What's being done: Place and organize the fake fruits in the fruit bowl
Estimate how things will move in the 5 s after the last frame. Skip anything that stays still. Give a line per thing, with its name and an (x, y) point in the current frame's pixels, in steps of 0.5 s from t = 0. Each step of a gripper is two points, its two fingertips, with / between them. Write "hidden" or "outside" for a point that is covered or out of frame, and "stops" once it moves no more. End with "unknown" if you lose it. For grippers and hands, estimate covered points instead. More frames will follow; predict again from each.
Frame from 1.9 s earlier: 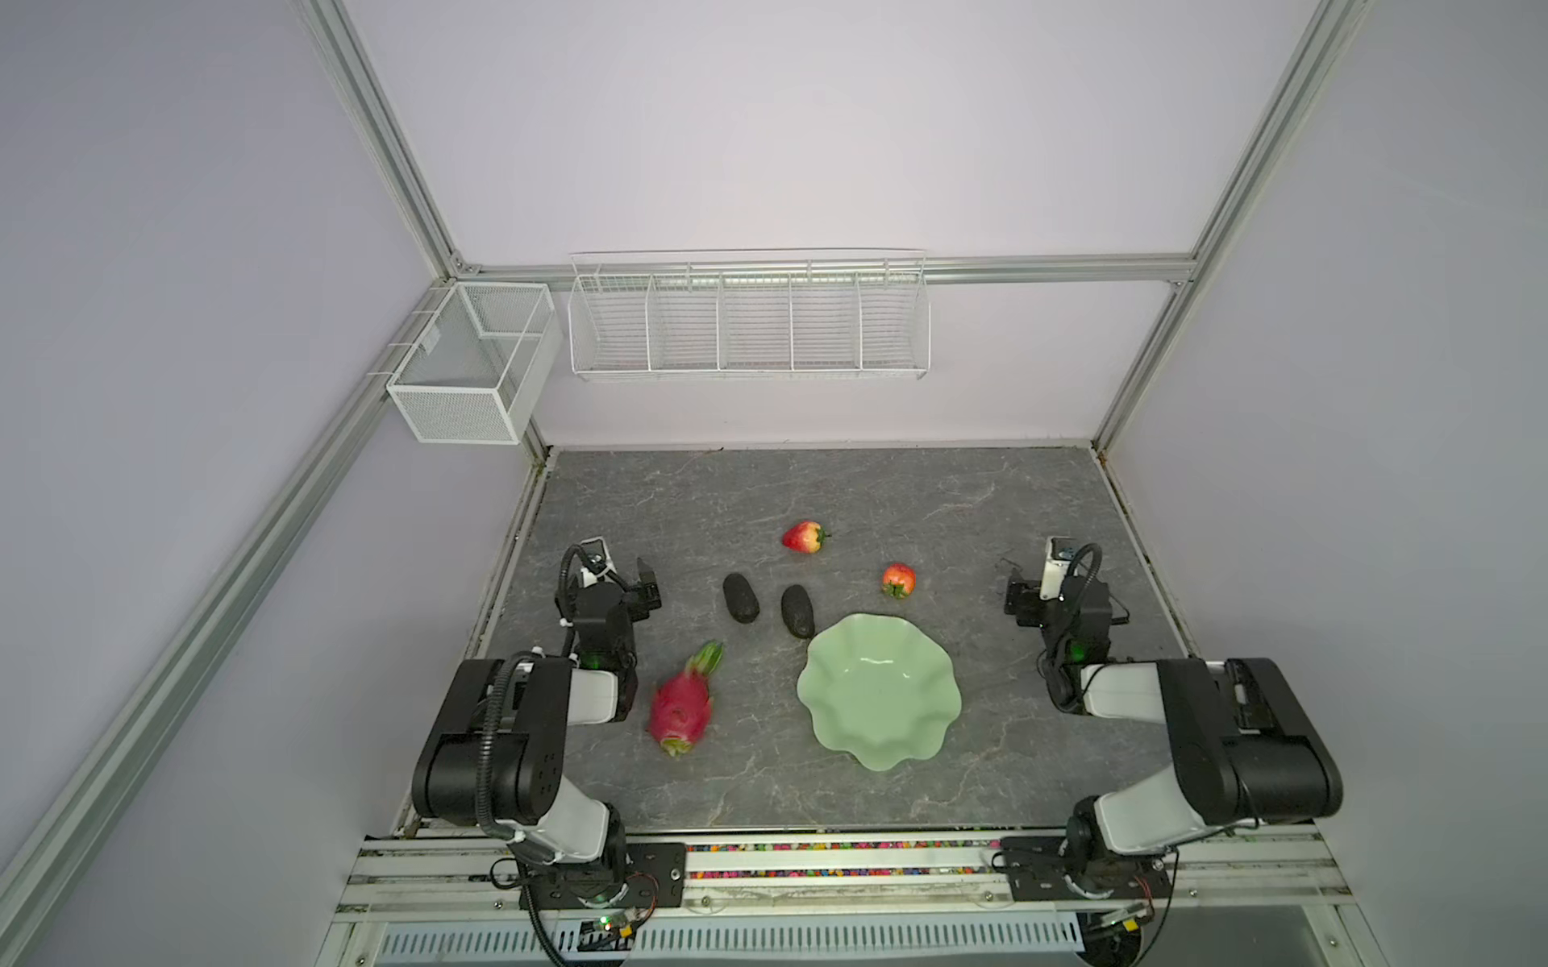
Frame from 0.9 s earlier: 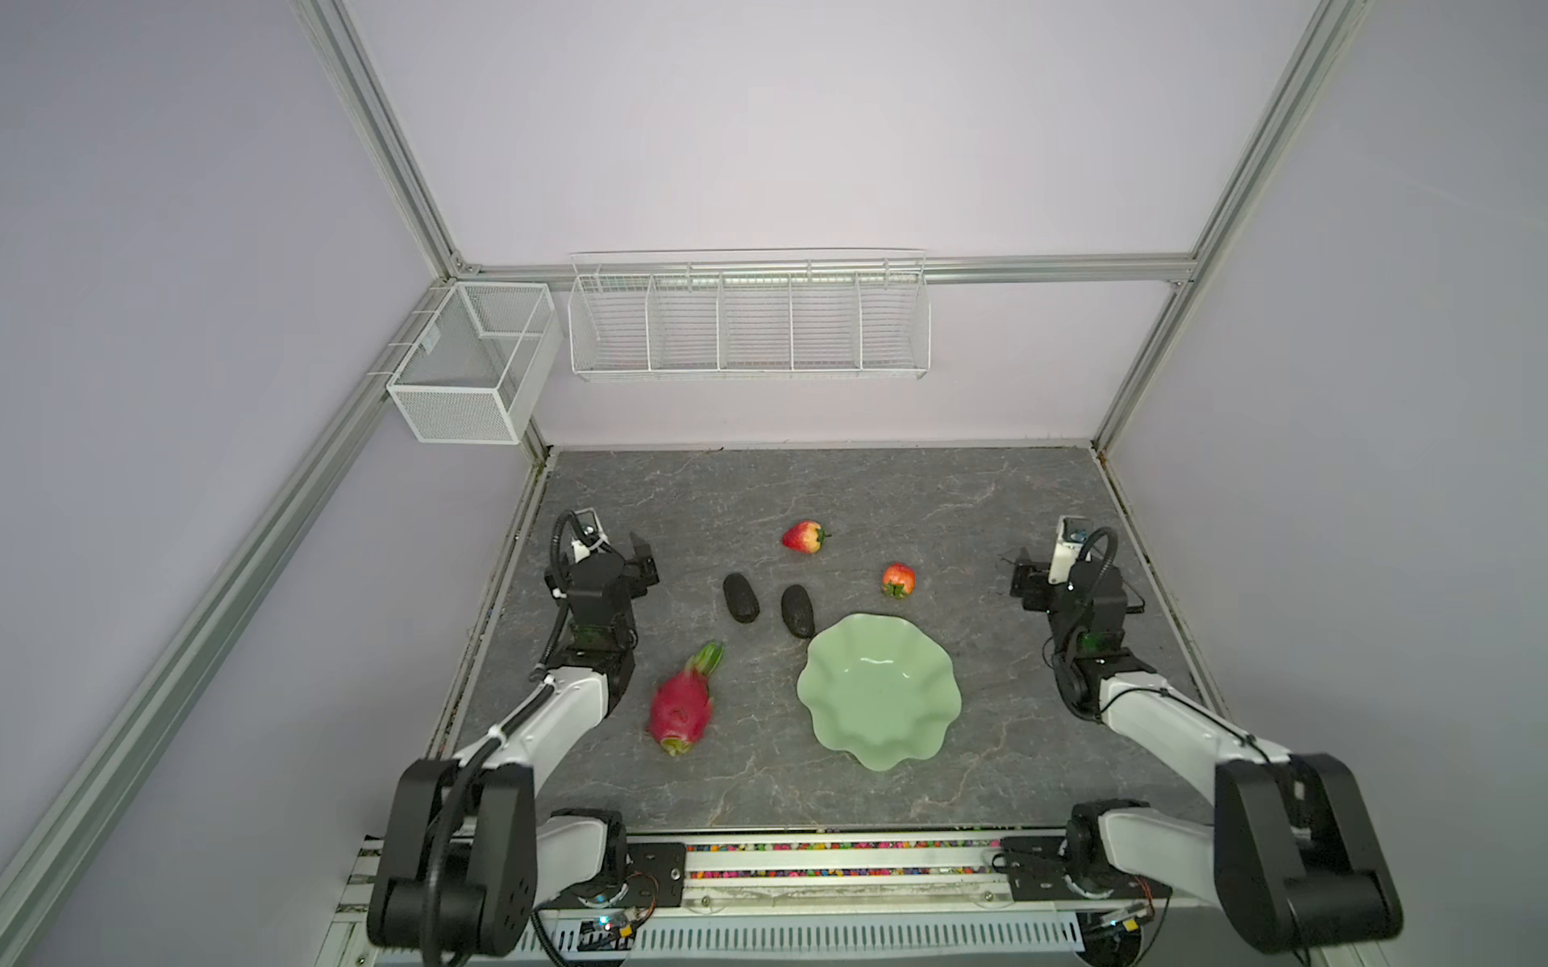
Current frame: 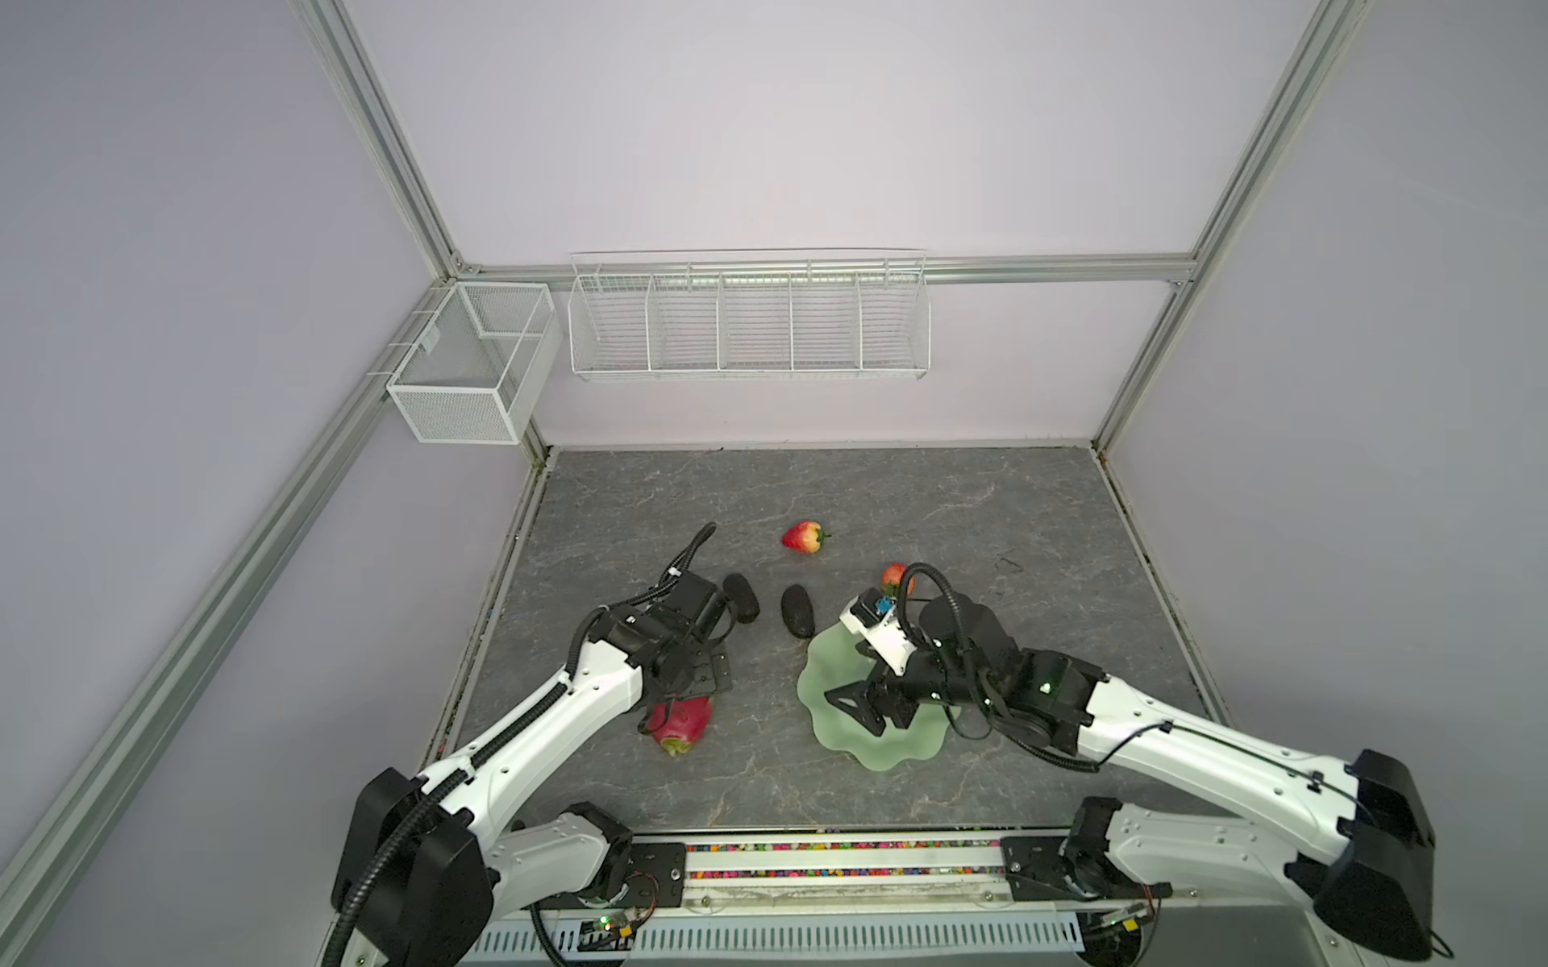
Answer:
pink dragon fruit: (685, 703) (685, 703) (781, 635) (863, 664) (874, 690) stops
dark avocado: (740, 597) (740, 597) hidden (740, 597) (740, 597) (740, 597) (740, 597) (740, 597) (740, 597) (740, 597) (774, 604)
robot's left gripper: (646, 691)/(714, 676) (655, 713)/(708, 700) (731, 623)/(783, 614) (849, 657)/(897, 664) (849, 677)/(896, 689) (846, 682)/(896, 697) (815, 612)/(877, 629) (705, 588)/(754, 584) (718, 601)/(758, 596) (729, 596)/(754, 592) (764, 596)/(790, 595)
robot's right gripper: (827, 696)/(857, 650) (832, 694)/(863, 649) (900, 666)/(938, 641) (925, 698)/(961, 675) (926, 701)/(963, 679) (924, 702)/(961, 680) (903, 686)/(940, 664) (844, 670)/(876, 641) (840, 670)/(872, 639) (844, 669)/(875, 638) (909, 669)/(950, 652)

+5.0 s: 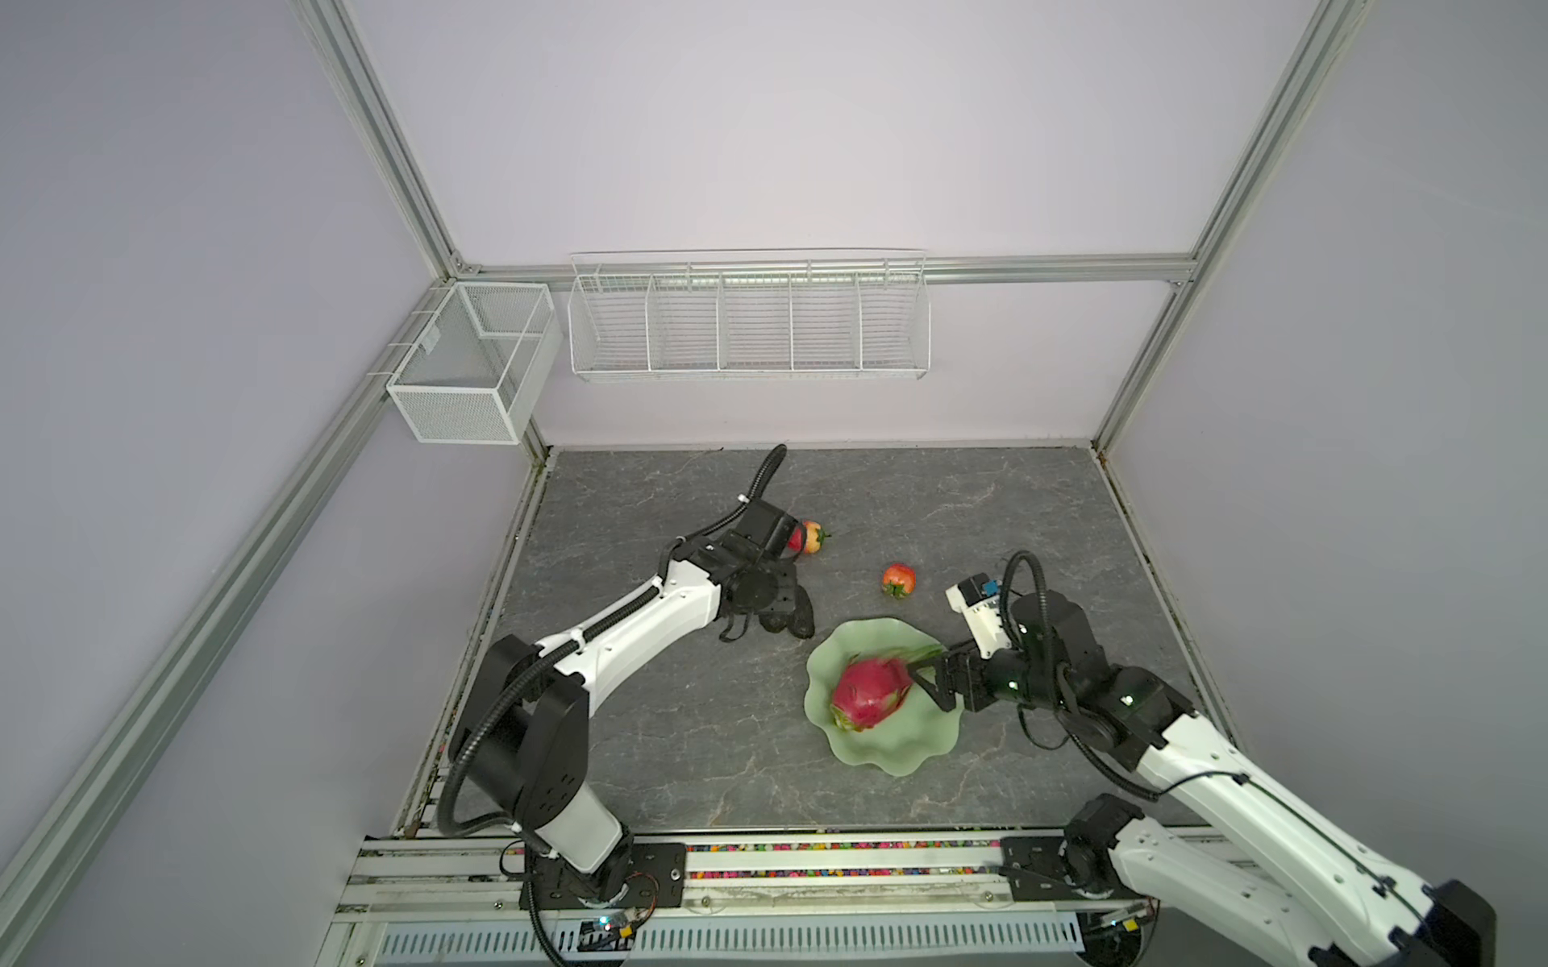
dark avocado: (774, 604) (856, 649) (921, 688) (915, 703) stops
dark avocado: (796, 612) (796, 612) (796, 612) (796, 612) hidden (795, 614) (792, 620) (803, 639) (833, 677) (863, 715) (874, 731)
robot's left gripper: (765, 596)/(790, 595) (890, 646)/(914, 660) (923, 677)/(945, 695) (917, 679)/(949, 705) (802, 555)/(852, 566) (769, 595)/(810, 597) (790, 603)/(811, 603) (787, 609)/(810, 610) (870, 674)/(888, 691) (879, 699)/(897, 726) (874, 694)/(901, 738)
robot's right gripper: (909, 669)/(950, 652) (952, 707)/(994, 702) (957, 717)/(996, 713) (957, 717)/(997, 713) (926, 699)/(965, 689) (880, 671)/(915, 655) (880, 674)/(914, 655) (917, 698)/(953, 680) (932, 712)/(970, 701) (936, 710)/(975, 700) (939, 674)/(988, 669)

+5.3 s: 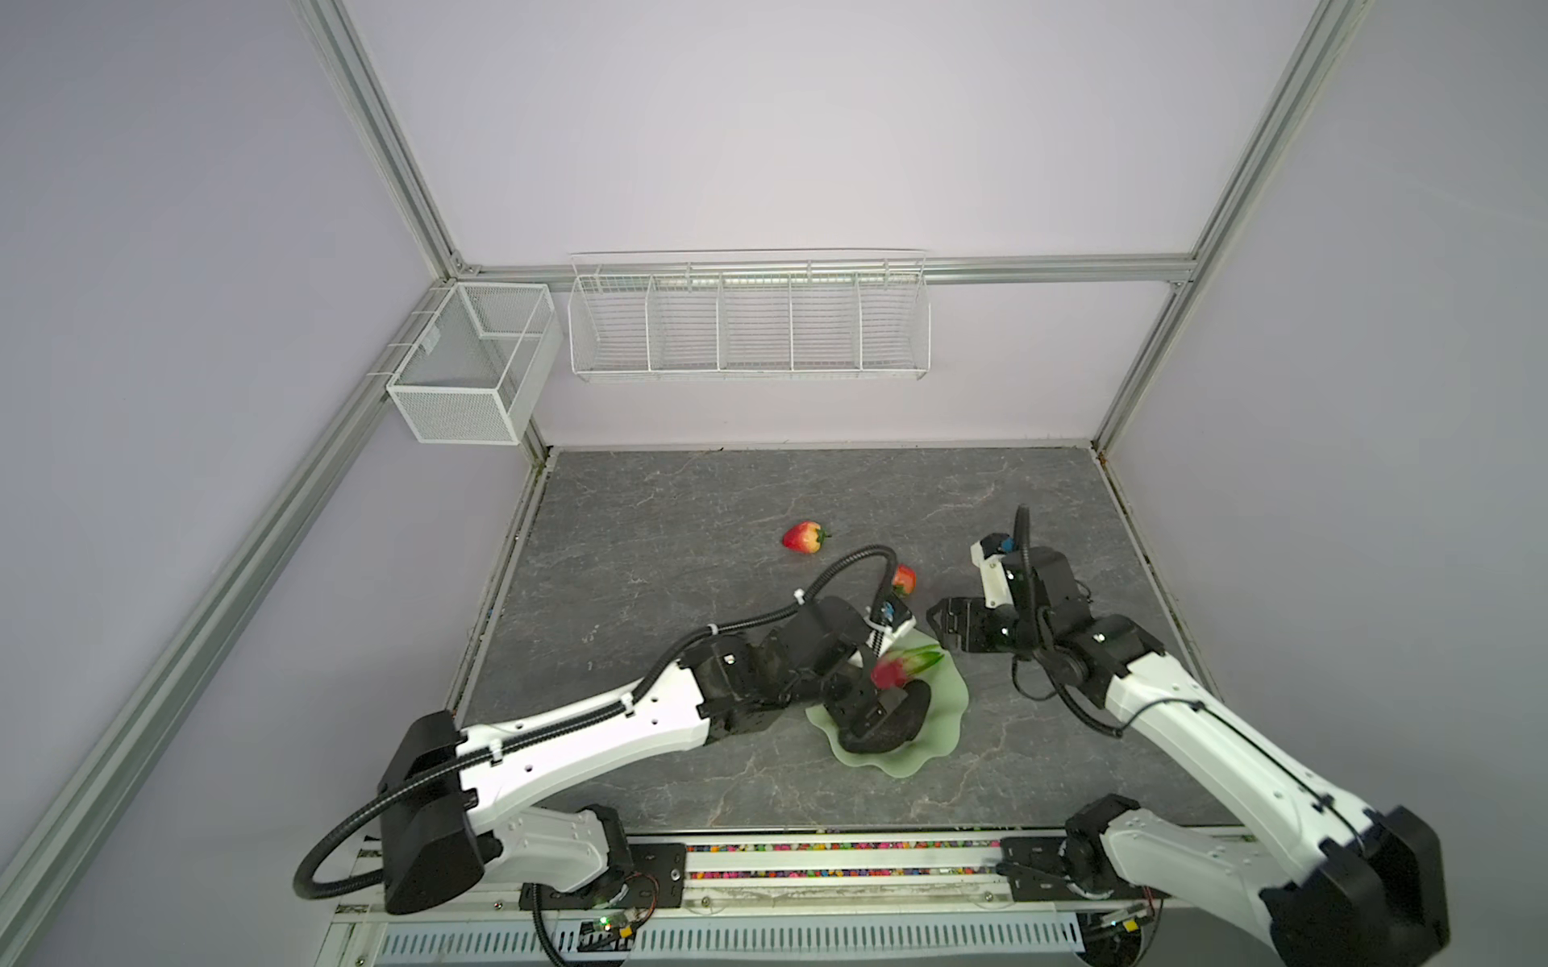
red-yellow strawberry: (897, 580) (897, 580) (900, 579) (909, 576) (923, 623) (930, 672) (932, 699) (933, 717) stops
robot's left gripper: (858, 639)/(900, 693) (806, 588)/(860, 620) (817, 596)/(868, 627) (817, 593)/(868, 623) (812, 598)/(863, 627) (821, 596)/(870, 626) (818, 599)/(867, 629) (816, 599)/(865, 628) (704, 566)/(758, 560) (710, 585)/(762, 574) (710, 594)/(761, 582)
robot's right gripper: (928, 615)/(978, 615) (875, 564)/(921, 564) (877, 571)/(920, 571) (886, 581)/(911, 581) (902, 617)/(928, 609) (918, 696)/(944, 685) (918, 711)/(949, 697) (907, 705)/(959, 680) (816, 565)/(852, 529) (812, 536)/(835, 503) (793, 539)/(815, 508)

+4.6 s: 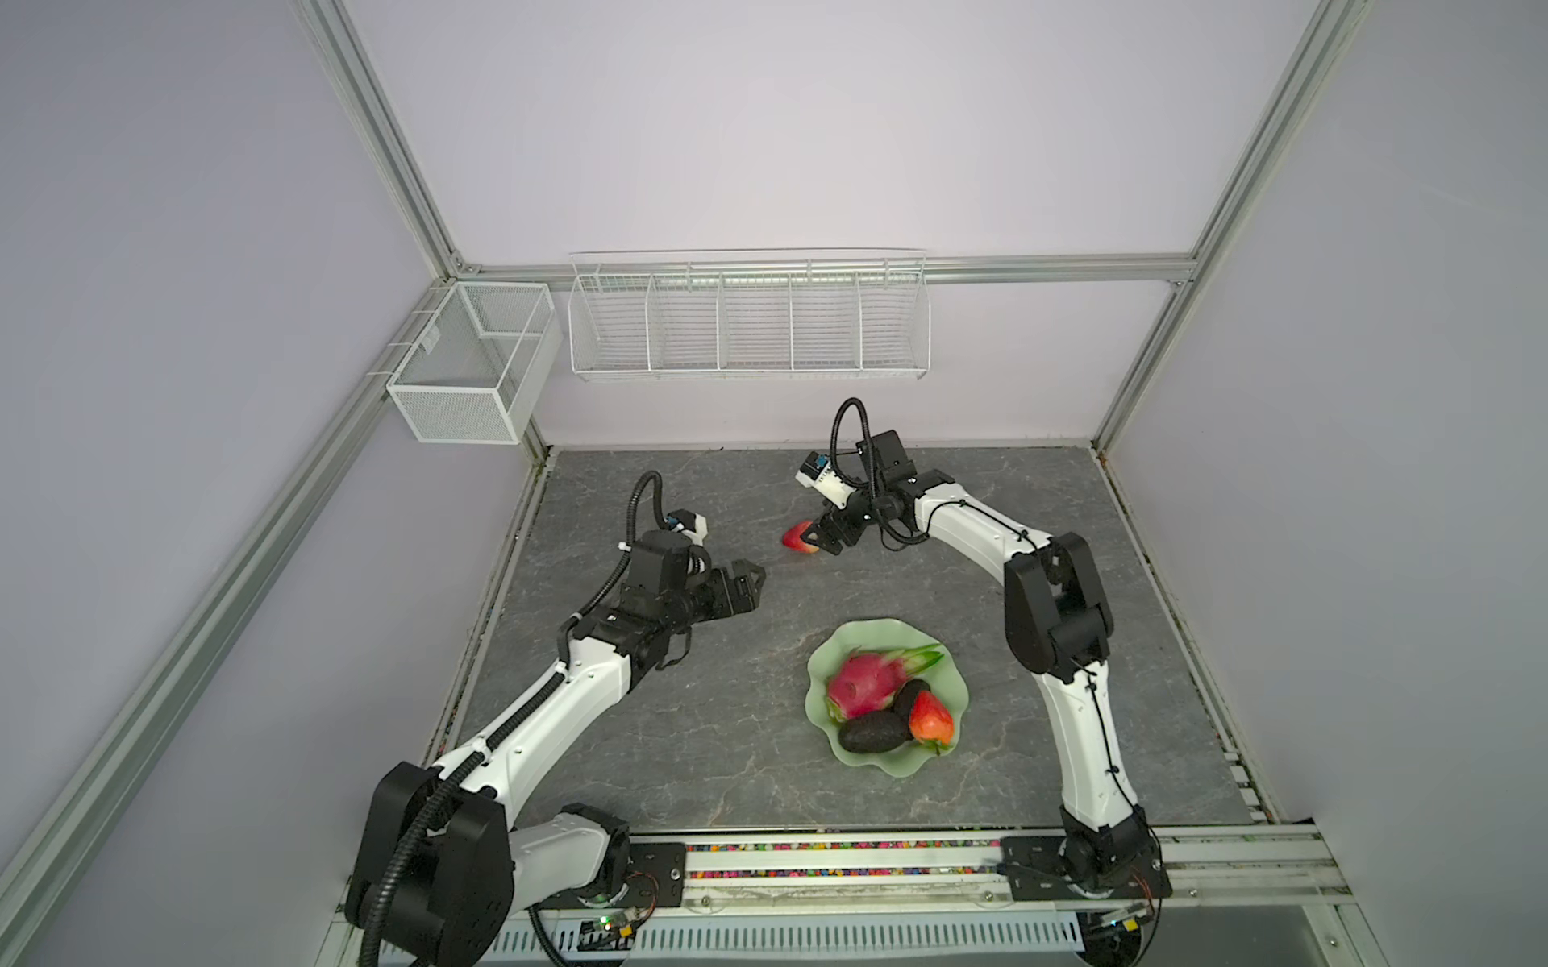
red-yellow strawberry: (805, 537) (805, 537) (805, 537) (802, 538) (810, 539) (868, 581) (919, 637) (923, 660) (926, 674) stops
robot's left gripper: (710, 585)/(762, 574) (710, 595)/(761, 583) (715, 597)/(764, 585) (714, 601)/(763, 588) (713, 606)/(761, 593) (736, 611)/(783, 608) (778, 598)/(820, 605) (776, 593)/(819, 602) (756, 584)/(806, 594) (581, 602)/(644, 583) (575, 595)/(634, 579)
robot's right gripper: (803, 538)/(824, 505) (791, 540)/(814, 508) (794, 544)/(816, 512) (789, 555)/(809, 521) (793, 551)/(805, 530) (855, 564)/(876, 543) (910, 648)/(932, 627) (909, 679)/(930, 655) (914, 650)/(952, 616) (1020, 624)/(1075, 628) (1007, 576)/(1058, 577)

